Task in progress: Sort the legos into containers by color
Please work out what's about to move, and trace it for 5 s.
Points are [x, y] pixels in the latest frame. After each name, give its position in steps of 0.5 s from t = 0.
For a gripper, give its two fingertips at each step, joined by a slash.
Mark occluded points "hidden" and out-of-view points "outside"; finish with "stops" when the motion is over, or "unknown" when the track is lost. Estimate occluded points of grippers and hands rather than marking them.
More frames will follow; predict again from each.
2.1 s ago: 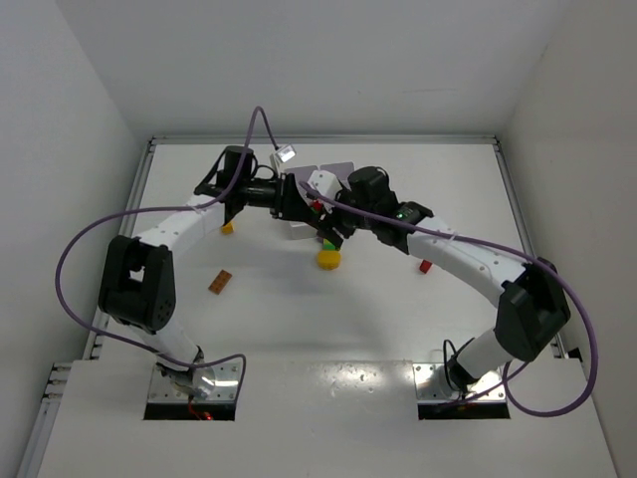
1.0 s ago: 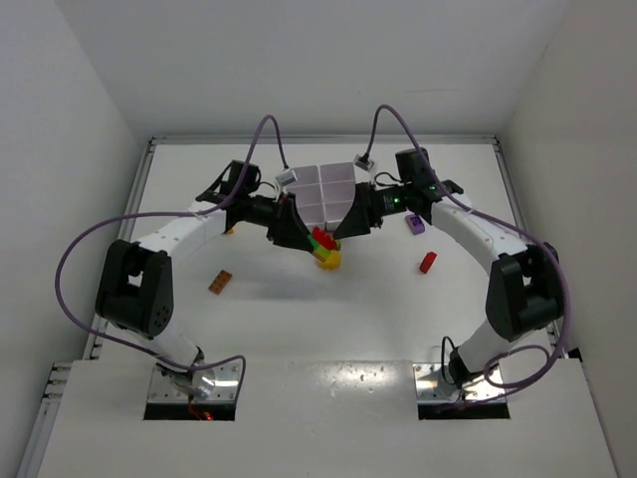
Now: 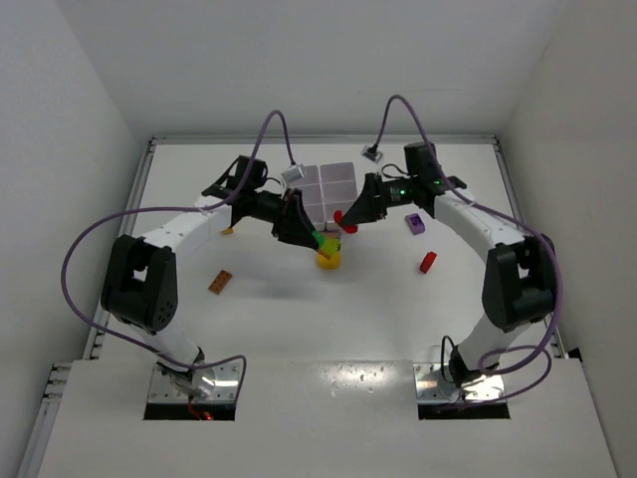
red curved brick: [345, 221] [428, 235] [451, 255] [448, 262] [446, 272] stops
red rectangular brick: [428, 262] [428, 262] [428, 262] [428, 262] [408, 257] [397, 263] stops
small lime square brick: [328, 245] [328, 245] [327, 243] [327, 240] [327, 239] [329, 241] [333, 246] [333, 245] [333, 247] [364, 225] [404, 287]
brown flat plate: [322, 252] [322, 252] [321, 248] [321, 245] [321, 244] [323, 247] [327, 252] [328, 250] [328, 252] [323, 259] [307, 243]
small green brick: [317, 238] [317, 237] [317, 235] [317, 232] [317, 231] [318, 233] [323, 238] [323, 236] [324, 238] [319, 245] [302, 233]
robot's left gripper: [321, 241]/[319, 245] [319, 240]/[319, 245] [316, 236]/[318, 241] [316, 234]/[318, 239] [316, 231]/[318, 236] [320, 235]/[320, 240] [325, 240]/[324, 245] [326, 238]/[325, 243] [326, 239]/[325, 244] [321, 248]/[321, 253] [298, 231]/[300, 236]
robot's right gripper: [340, 222]/[342, 221] [420, 231]/[428, 231] [446, 255]/[457, 255] [442, 267]/[452, 268] [434, 264]/[459, 266] [395, 205]/[409, 198] [338, 235]/[343, 228] [331, 248]/[334, 239] [334, 247]/[335, 242] [363, 220]/[366, 216] [405, 303]/[406, 296]

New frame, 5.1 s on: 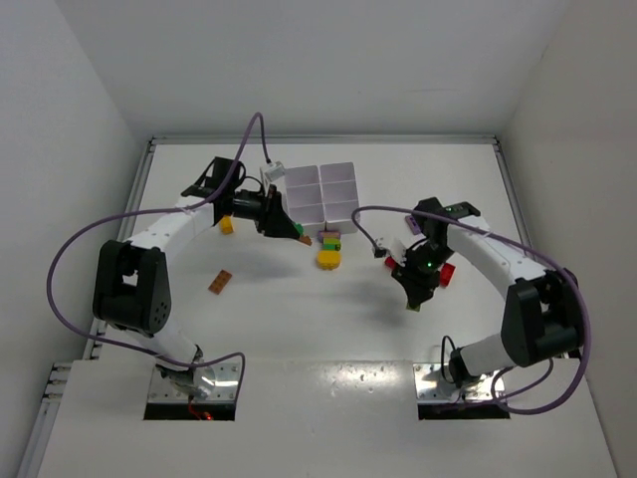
brown flat plate: [303, 239] [303, 233] [302, 229] [303, 231] [311, 238] [317, 243] [317, 243] [317, 243] [315, 245] [313, 247] [317, 257]
small green brick: [298, 229] [298, 223] [297, 219] [298, 221] [303, 227] [311, 231] [312, 231] [312, 231] hidden hidden hidden
robot's left gripper: [297, 230]/[299, 234] [296, 224]/[299, 229] [295, 220]/[298, 225] [297, 222]/[300, 226] [306, 229]/[306, 234] [313, 233]/[312, 238] [314, 232]/[313, 236] [314, 232]/[313, 237] [318, 234]/[316, 239] [320, 230]/[318, 234] [312, 218]/[312, 222]
robot's right gripper: [411, 305]/[413, 297] [410, 311]/[410, 302] [403, 317]/[404, 307] [377, 287]/[380, 266] [330, 246]/[335, 235] [316, 245]/[319, 231] [315, 247]/[316, 243] [315, 248]/[316, 242] [317, 251]/[317, 245] [318, 257]/[319, 250] [321, 266]/[322, 258]

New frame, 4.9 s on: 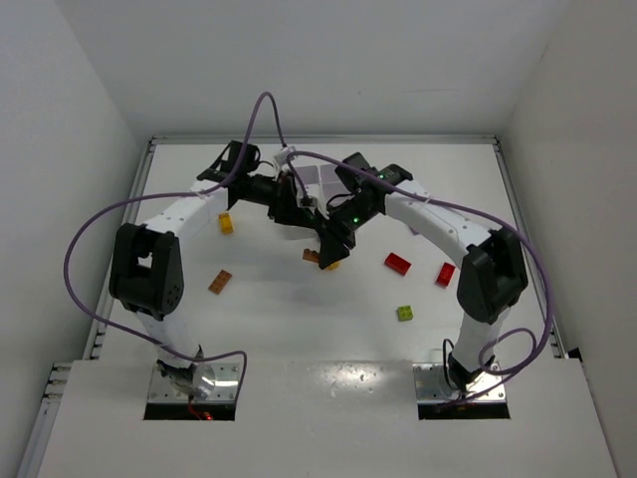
brown flat plate: [314, 257] [341, 257] [345, 250] [349, 242] [348, 239] [347, 239] [346, 237] [339, 234] [309, 245] [269, 254] [250, 256]
brown flat plate: [220, 282] [220, 282] hidden hidden hidden hidden [235, 256] hidden [234, 255] stops
robot's left gripper: [315, 220]/[314, 224] [273, 217]/[279, 222] [225, 267]/[229, 275] [209, 313]/[210, 322] [212, 310]/[216, 317] [218, 291]/[224, 297] [221, 280]/[226, 287] [216, 292]/[224, 305] [211, 232]/[223, 246] [171, 214]/[193, 209] [174, 213]/[195, 208]
robot's right gripper: [320, 265]/[320, 257] [347, 265]/[349, 257] [357, 255]/[360, 248] [354, 251]/[357, 244] [352, 247]/[355, 240] [352, 247]/[355, 240] [352, 248]/[354, 240] [344, 242]/[346, 235] [315, 252]/[316, 245] [274, 263]/[276, 255] [256, 261]/[258, 253]

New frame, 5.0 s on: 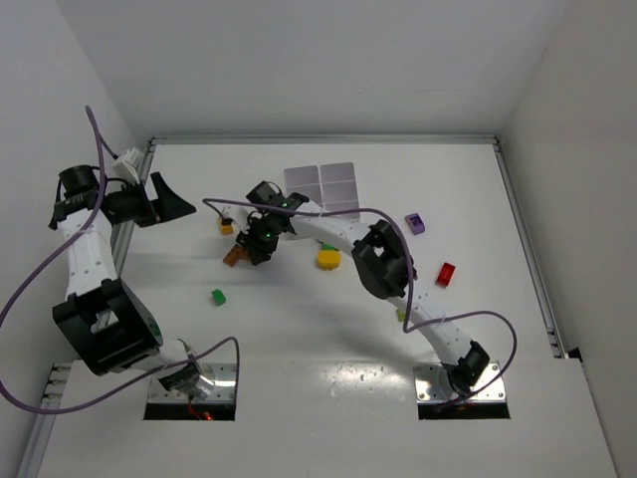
yellow oval brick: [328, 259] [328, 259] [328, 259] [328, 259] [328, 259] [327, 259] [320, 262] [306, 269] [314, 266] [315, 264] [315, 260]
larger lime brick: hidden [331, 241] [331, 241] [331, 241] hidden hidden hidden [321, 257] [329, 254] [329, 252] [330, 247]
purple patterned brick: hidden [329, 235] [329, 235] [329, 235] hidden hidden hidden [327, 250] [336, 248] [337, 245] [338, 241]
robot's left gripper: [175, 213]/[195, 208] [184, 211]/[204, 210] [265, 217]/[286, 233] [310, 231]/[336, 242] [321, 241]/[342, 247] [320, 246]/[339, 250] [323, 252]/[336, 258] [314, 249]/[323, 263] [321, 248]/[329, 262] [323, 246]/[331, 260] [322, 242]/[331, 256]
robot's right gripper: [255, 262]/[257, 254] [252, 270]/[259, 248] [345, 176]/[371, 158] [403, 202]/[432, 197] [418, 204]/[447, 202] [425, 206]/[453, 206] [420, 208]/[445, 208] [378, 222]/[391, 225] [339, 232]/[345, 237] [331, 239]/[337, 243] [333, 241]/[334, 241]

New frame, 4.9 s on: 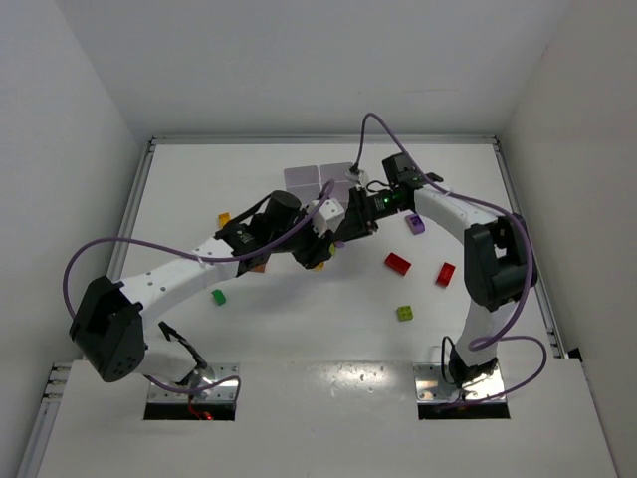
larger lime brick: [329, 248] [331, 244] [328, 250] [331, 242] [331, 236] [332, 242] [333, 242] [333, 237] [332, 236] [334, 237] [350, 239]
purple patterned brick: [337, 242] [339, 237] [388, 204] [435, 210] [440, 218] [438, 222] stops
robot's left gripper: [322, 242]/[331, 256] [323, 238]/[332, 252] [320, 243]/[329, 257] [322, 234]/[331, 248] [322, 229]/[332, 241] [321, 238]/[328, 249] [336, 244]/[342, 258] [325, 230]/[333, 243] [325, 230]/[334, 244] [326, 231]/[335, 244] [330, 227]/[337, 239]
robot's right gripper: [333, 240]/[335, 241] [338, 234]/[339, 235] [391, 207]/[394, 208] [436, 213]/[441, 213] [429, 224]/[444, 223] [407, 202]/[424, 201] [352, 225]/[360, 227] [339, 236]/[345, 237] [330, 238]/[338, 236] [332, 235]/[335, 234] [347, 223]/[350, 223]

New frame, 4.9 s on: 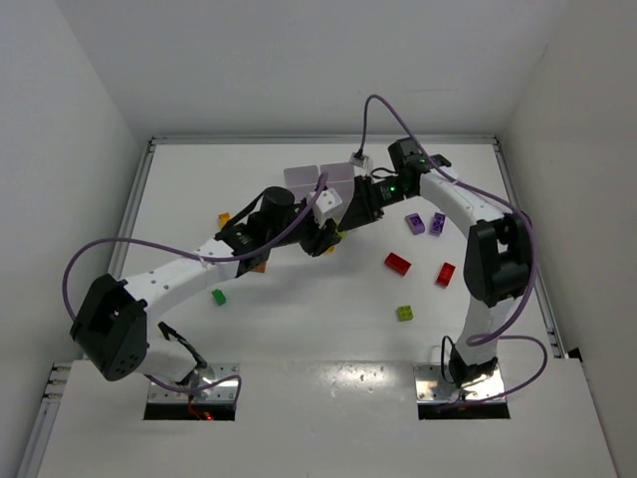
yellow oval brick: [324, 244] [305, 300] [300, 318] [300, 319] [300, 319] [300, 319] [300, 319] [302, 317] [316, 286] [338, 249] [348, 234]
green square brick: hidden [309, 325] [308, 327] [308, 329] [308, 329] [308, 329] [308, 329] [311, 326] [327, 291] [349, 248] [360, 231]
larger lime brick: [339, 231] [400, 276] [432, 301] [433, 310] [429, 314] stops
robot's left gripper: [330, 226]/[339, 239] [319, 240]/[319, 240] [310, 225]/[320, 235] [301, 262]/[302, 277] [297, 284]/[288, 303] [308, 304]/[282, 330] [315, 308]/[288, 331] [316, 308]/[298, 323] [320, 287]/[309, 306] [342, 227]/[346, 250] [346, 222]/[352, 246]
robot's right gripper: [341, 228]/[343, 228] [403, 262]/[408, 259] [438, 306]/[443, 299] [430, 311]/[435, 304] [421, 309]/[434, 296] [418, 291]/[435, 279] [416, 282]/[436, 269] [416, 270]/[436, 257] [402, 259]/[419, 251] [370, 244]/[380, 244] [360, 236]/[367, 237]

